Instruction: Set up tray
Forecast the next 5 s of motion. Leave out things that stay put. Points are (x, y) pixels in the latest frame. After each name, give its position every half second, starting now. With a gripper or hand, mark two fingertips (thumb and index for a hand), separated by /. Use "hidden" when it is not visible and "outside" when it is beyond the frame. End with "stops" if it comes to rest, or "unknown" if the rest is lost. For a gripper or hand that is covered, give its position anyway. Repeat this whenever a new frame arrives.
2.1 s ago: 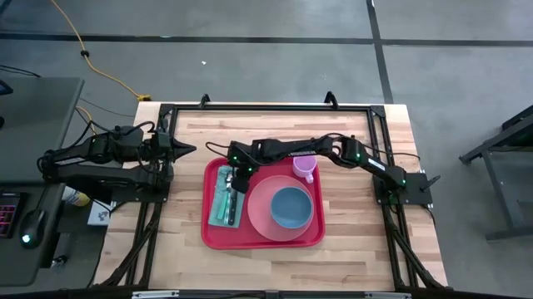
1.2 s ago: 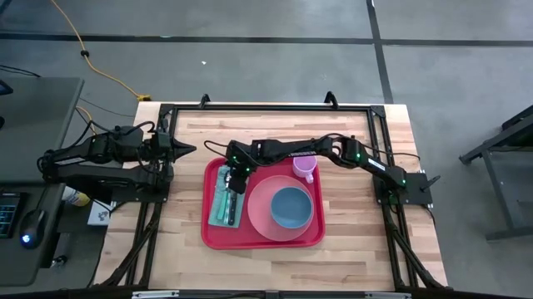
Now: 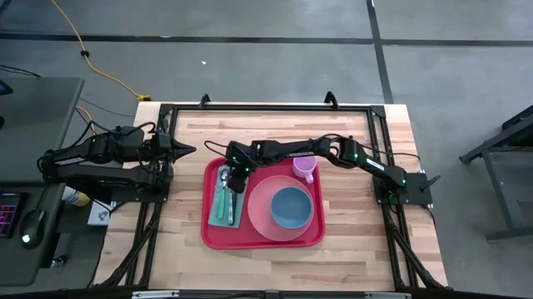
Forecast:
robot's right gripper: (231, 177)/(231, 177) (230, 172)/(230, 172) (240, 177)/(240, 177) (238, 190)/(238, 190) (238, 217)/(238, 217) (233, 222)/(233, 222) (236, 226)/(236, 226) (233, 225)/(233, 225) stops

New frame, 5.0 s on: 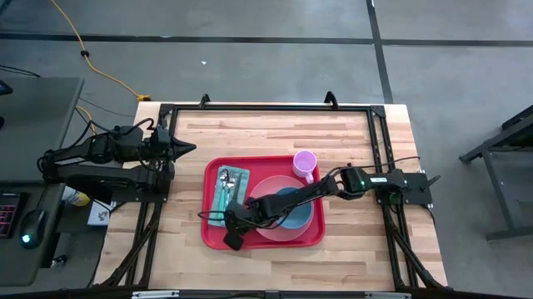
robot's left gripper: (195, 145)/(196, 147) (195, 145)/(196, 147) (195, 145)/(196, 147) (195, 146)/(195, 148) (195, 146)/(195, 148) (195, 146)/(195, 148) (195, 146)/(195, 148) (195, 148)/(195, 149) (182, 146)/(182, 148) (165, 143)/(165, 145) (166, 145)/(166, 147)
robot's right gripper: (232, 227)/(232, 227) (234, 226)/(234, 226) (234, 222)/(234, 222) (234, 227)/(234, 227) (240, 234)/(240, 234) (240, 228)/(240, 228) (238, 217)/(238, 217) (243, 173)/(243, 173) (278, 127)/(278, 127) (338, 106)/(338, 106) (361, 126)/(361, 126)

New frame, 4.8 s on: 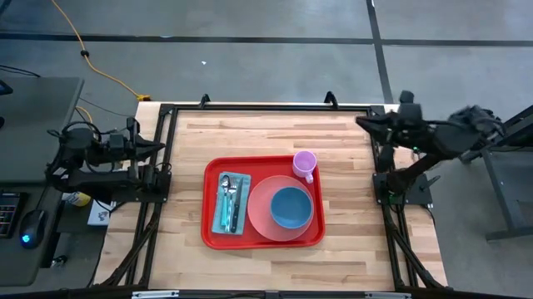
robot's left gripper: (165, 144)/(165, 146) (172, 148)/(172, 150) (190, 156)/(190, 158) (194, 157)/(194, 159) (200, 161)/(200, 163) (207, 163)/(207, 165) (209, 166)/(209, 167) (208, 164)/(208, 165) (211, 169)/(211, 171) stops
robot's right gripper: (355, 121)/(355, 121) (365, 133)/(365, 133) (364, 142)/(364, 142) (359, 152)/(359, 152) (357, 154)/(357, 154) (357, 153)/(357, 153) (355, 149)/(355, 149) (345, 150)/(345, 150) (336, 163)/(336, 163) (333, 167)/(333, 167) (333, 168)/(333, 168)

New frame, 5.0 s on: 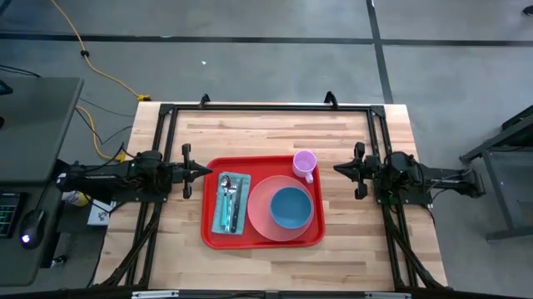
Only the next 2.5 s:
human hand: outside outside outside (2, 233)/(20, 223) (3, 241)/(20, 223) (3, 250)/(20, 222)

